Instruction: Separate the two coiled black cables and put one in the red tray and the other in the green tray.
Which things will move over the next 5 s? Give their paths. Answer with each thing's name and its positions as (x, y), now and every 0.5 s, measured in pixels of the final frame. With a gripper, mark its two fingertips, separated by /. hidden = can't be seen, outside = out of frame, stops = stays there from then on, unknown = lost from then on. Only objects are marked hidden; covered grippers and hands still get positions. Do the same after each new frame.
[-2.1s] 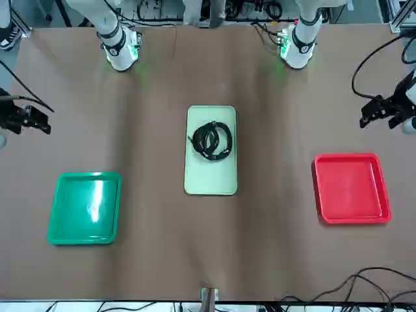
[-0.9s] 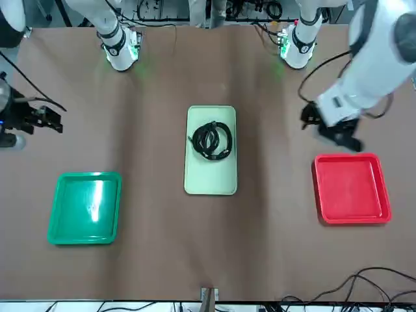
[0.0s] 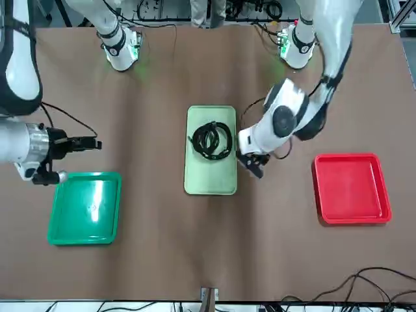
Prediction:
small coiled black cable: (206, 139) (206, 139) (206, 140) (207, 143) (206, 151) (206, 155) (207, 153) (208, 140) (204, 123) (201, 108) (200, 106)
large coiled black cable: (214, 140) (214, 140) (214, 141) (214, 143) (213, 150) (213, 152) (213, 150) (214, 137) (212, 119) (209, 103) (208, 101)
left gripper: (101, 147)/(99, 142) (122, 136)/(120, 133) (132, 124)/(130, 121) (142, 115)/(140, 112) (148, 118)/(146, 115) (153, 121)/(151, 117) (157, 123)/(155, 118) (157, 123)/(155, 118) (164, 126)/(166, 117) (177, 125)/(174, 114) (181, 119)/(174, 107)
right gripper: (237, 155)/(246, 162) (214, 153)/(222, 157) (214, 151)/(221, 154) (214, 149)/(219, 153) (214, 148)/(219, 151) (214, 145)/(219, 149) (215, 140)/(220, 144) (218, 127)/(222, 131) (219, 106)/(223, 111) (221, 85)/(224, 90) (220, 83)/(223, 88)

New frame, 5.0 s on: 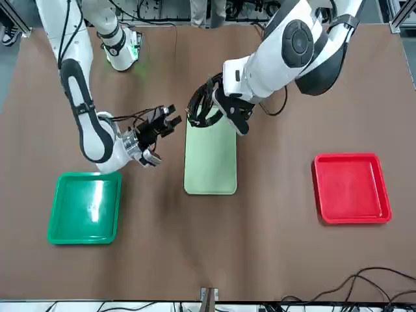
small coiled black cable: (200, 106) (197, 104) (195, 103) (192, 103) (191, 104) (189, 105) (158, 122) (128, 140) (112, 158) (100, 177) (89, 196)
large coiled black cable: (208, 101) (206, 99) (205, 97) (203, 97) (202, 98) (200, 99) (209, 107) (218, 115) (254, 131) (297, 150) (340, 169)
left gripper: (181, 119)/(174, 107) (184, 119)/(177, 108) (187, 120)/(180, 109) (188, 120)/(181, 111) (185, 121)/(181, 114) (183, 121)/(180, 117) (150, 132)/(148, 128) (117, 143)/(116, 139) (101, 159)/(100, 155) (90, 176)/(89, 172) (78, 193)/(78, 189)
right gripper: (220, 83)/(223, 88) (218, 81)/(221, 86) (217, 79)/(220, 84) (215, 78)/(219, 84) (214, 80)/(218, 85) (213, 81)/(216, 86) (223, 90)/(226, 95) (232, 99)/(235, 104) (269, 118)/(271, 123) (313, 140)/(314, 145) (357, 161)/(357, 167)

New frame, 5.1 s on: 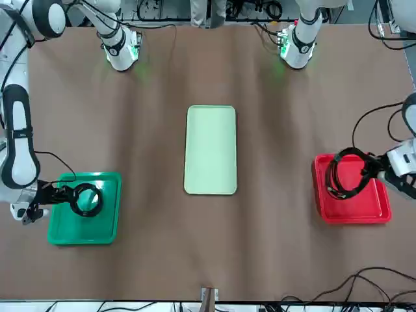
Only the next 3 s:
large coiled black cable: (348, 173) (352, 176) (352, 180) stops
left gripper: (76, 196)/(75, 192) (67, 200)/(69, 193) (35, 196)/(49, 184) (44, 171)/(40, 162) (49, 154)/(46, 144) (54, 136)/(52, 126) (53, 133)/(51, 122)
right gripper: (366, 166)/(366, 171) (369, 169)/(369, 175) (371, 174)/(371, 181) (380, 174)/(381, 184) (374, 153)/(389, 159) (368, 132)/(397, 134) (364, 119)/(395, 119)

